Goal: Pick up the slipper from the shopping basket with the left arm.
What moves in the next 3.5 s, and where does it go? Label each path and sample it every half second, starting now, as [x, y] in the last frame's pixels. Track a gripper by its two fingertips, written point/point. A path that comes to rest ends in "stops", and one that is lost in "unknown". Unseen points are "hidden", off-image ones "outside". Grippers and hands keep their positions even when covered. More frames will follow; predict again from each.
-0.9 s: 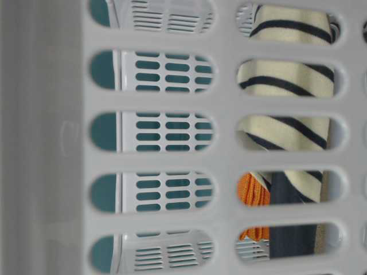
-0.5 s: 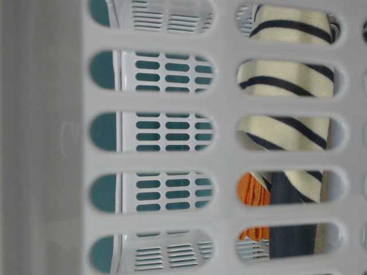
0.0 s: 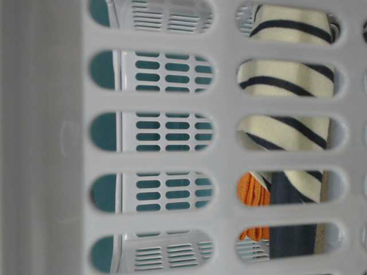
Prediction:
cream and navy striped slipper: [291, 135] [291, 135] [294, 136] [239, 133] [139, 152] [79, 186] [87, 179] [91, 175]
black two-finger gripper: outside [189, 105]/[191, 111] [278, 96]/[276, 107] [251, 90]/[246, 109] [181, 88]/[175, 113] outside outside outside

